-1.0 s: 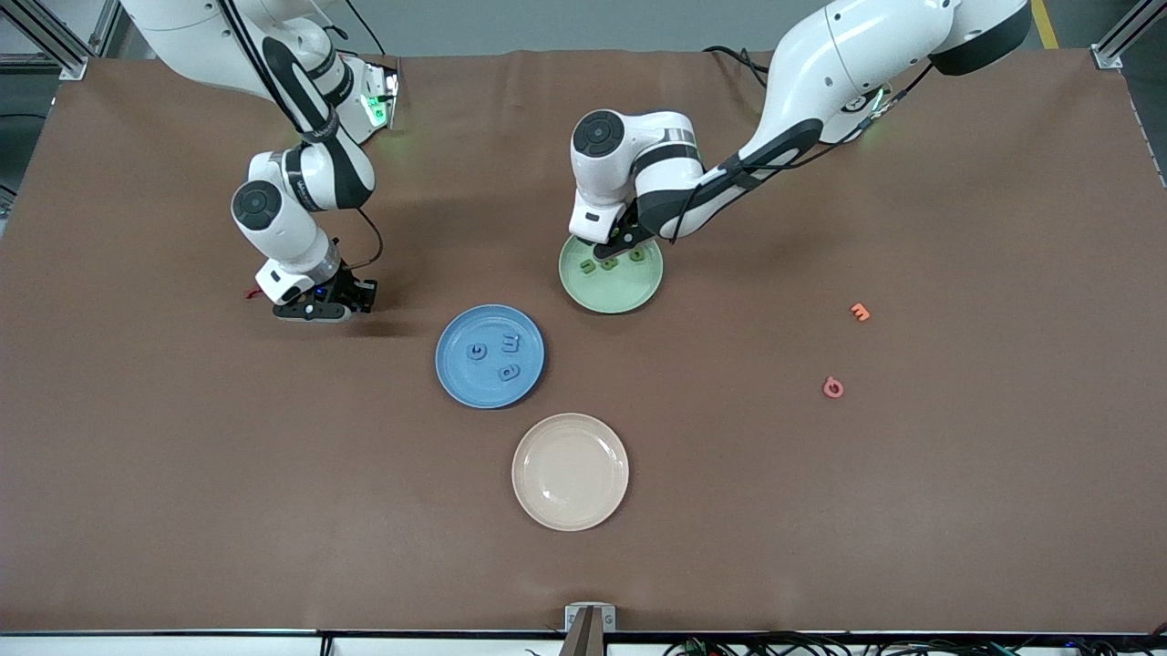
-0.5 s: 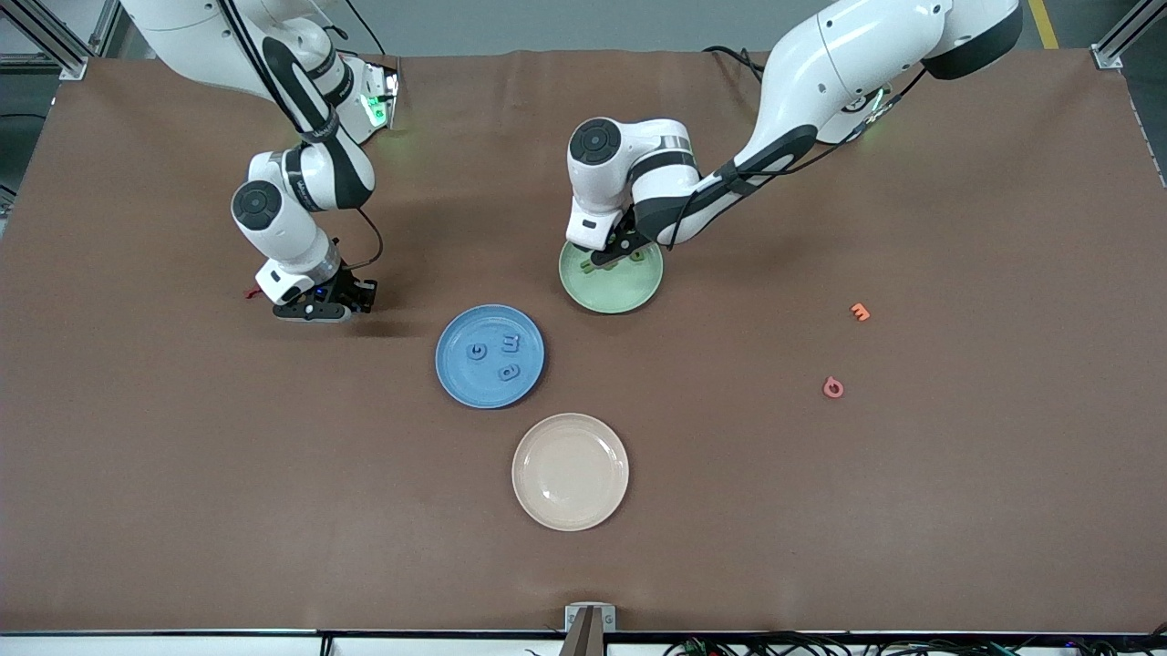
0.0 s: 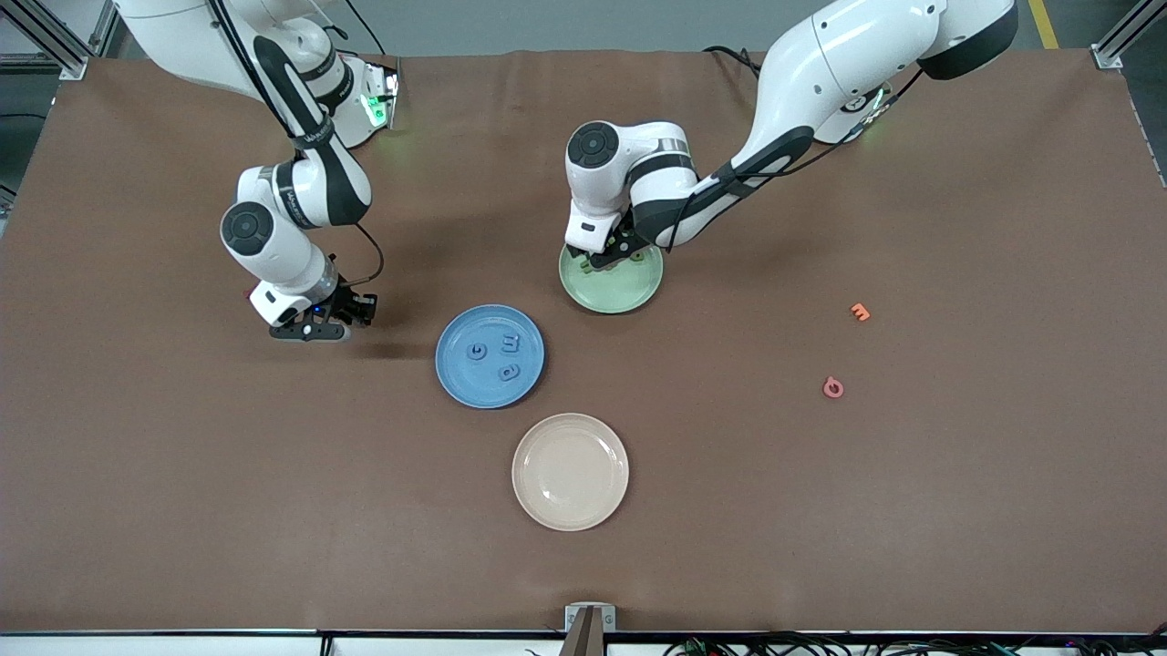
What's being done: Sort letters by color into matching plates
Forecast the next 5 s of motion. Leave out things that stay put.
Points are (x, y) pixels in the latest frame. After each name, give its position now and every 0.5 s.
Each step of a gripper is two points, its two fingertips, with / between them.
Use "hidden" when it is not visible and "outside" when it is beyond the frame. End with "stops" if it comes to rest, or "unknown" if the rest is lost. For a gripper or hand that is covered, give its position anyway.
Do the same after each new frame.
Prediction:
robot's left gripper: (589, 255)/(626, 237) (599, 274)/(639, 253) (637, 321)/(681, 300) (684, 369)/(731, 346) (723, 403)/(771, 376) (744, 427)/(795, 404) (796, 435)/(852, 421) (881, 390)/(943, 385) (951, 310)/(1017, 308) (969, 246)/(1039, 246) (992, 233)/(1064, 233)
robot's right gripper: (351, 320)/(367, 321) (396, 335)/(412, 336) (459, 344)/(475, 347) (474, 334)/(496, 340) (459, 330)/(504, 344) (389, 344)/(440, 354) (207, 326)/(272, 329) (64, 300)/(134, 308) (49, 302)/(122, 310) (51, 282)/(124, 289) (11, 202)/(89, 211)

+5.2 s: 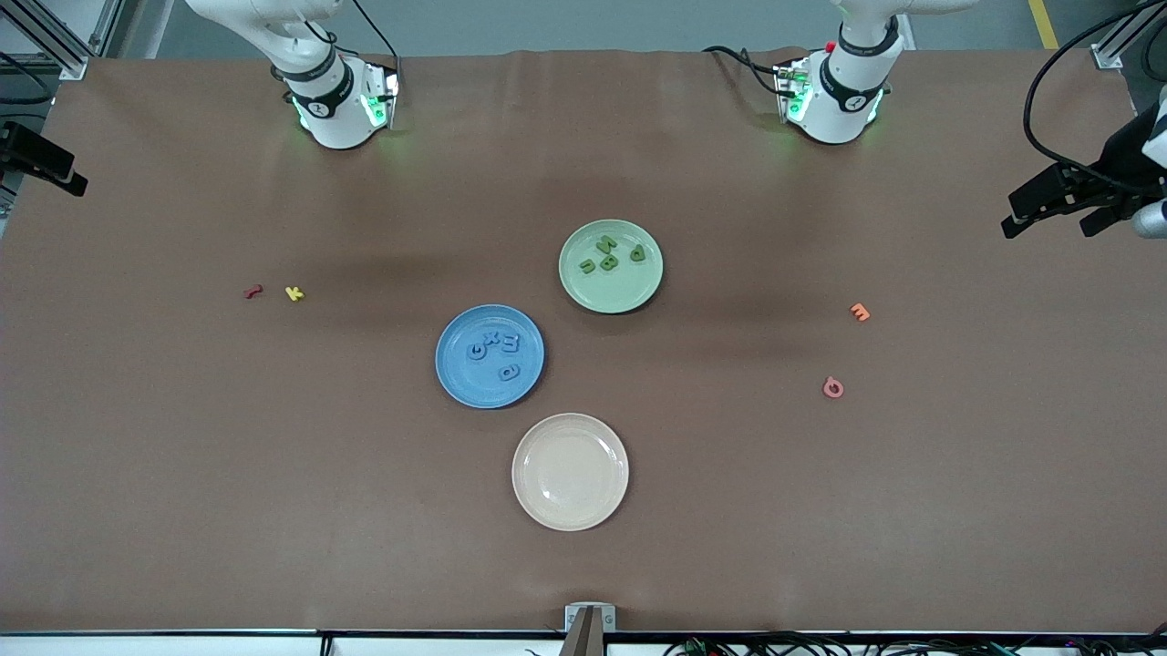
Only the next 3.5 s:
robot's left gripper: (1006, 234)/(1078, 232) (1018, 249)/(1093, 247) (1029, 288)/(1106, 286) (1009, 269)/(1084, 268) (1009, 261)/(1084, 261) (999, 267)/(1074, 268) (999, 266)/(1075, 269) (1002, 250)/(1080, 254)

